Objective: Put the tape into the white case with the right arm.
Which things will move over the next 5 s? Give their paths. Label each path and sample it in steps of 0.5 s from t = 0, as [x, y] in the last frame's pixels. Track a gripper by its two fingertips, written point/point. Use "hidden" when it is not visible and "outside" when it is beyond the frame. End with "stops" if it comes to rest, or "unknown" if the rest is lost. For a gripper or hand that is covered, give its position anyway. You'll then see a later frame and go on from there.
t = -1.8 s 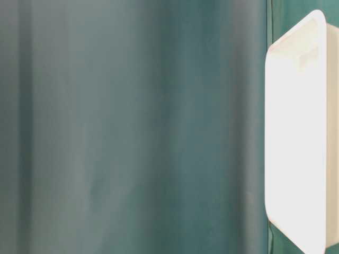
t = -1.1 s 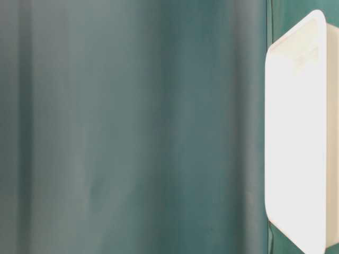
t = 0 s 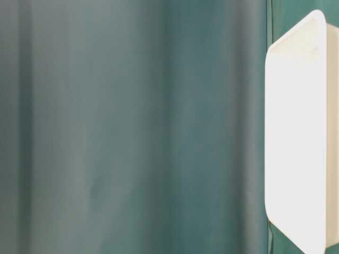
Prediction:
robot's right gripper: outside outside outside outside outside outside/[331, 91] outside outside outside outside outside

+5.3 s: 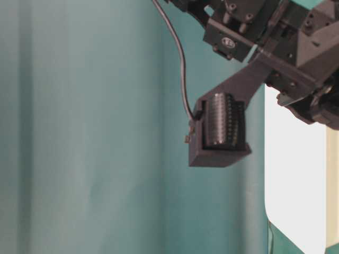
blue tape roll: hidden hidden hidden [294, 120] [272, 99] [271, 86] [287, 83] [297, 82] stops
robot's right gripper: outside outside outside [277, 123]/[276, 121] [263, 102]/[262, 100] [264, 88]/[263, 85] [272, 82]/[270, 79] [280, 81]/[267, 69] [258, 25]/[248, 18] outside outside

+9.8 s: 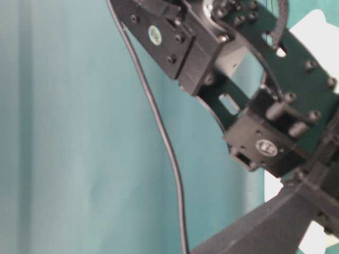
red tape roll: hidden hidden hidden [322, 211] [293, 164] [296, 140] [297, 135] [311, 133] [315, 132] stops
robot's right gripper: outside outside outside [307, 208]/[304, 204] [278, 163]/[276, 159] [287, 140]/[285, 137] [288, 132]/[286, 129] [293, 140]/[283, 122] [277, 96]/[269, 83] [267, 9]/[262, 6] outside

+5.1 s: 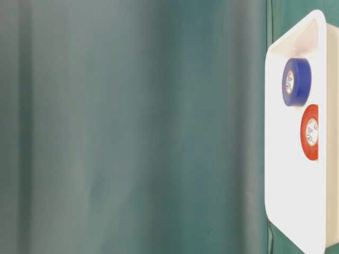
robot's right gripper: outside outside outside outside outside/[338, 119] outside outside outside outside outside outside

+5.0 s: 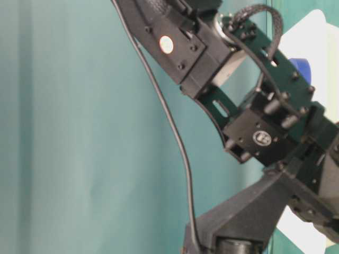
yellow tape roll: hidden hidden [298, 208] [289, 194] [315, 189] stops
robot's right gripper: outside outside [338, 239]/[333, 235] [292, 206]/[289, 203] [307, 212]/[284, 193] [311, 204]/[286, 185] [287, 102]/[269, 98] outside outside outside outside

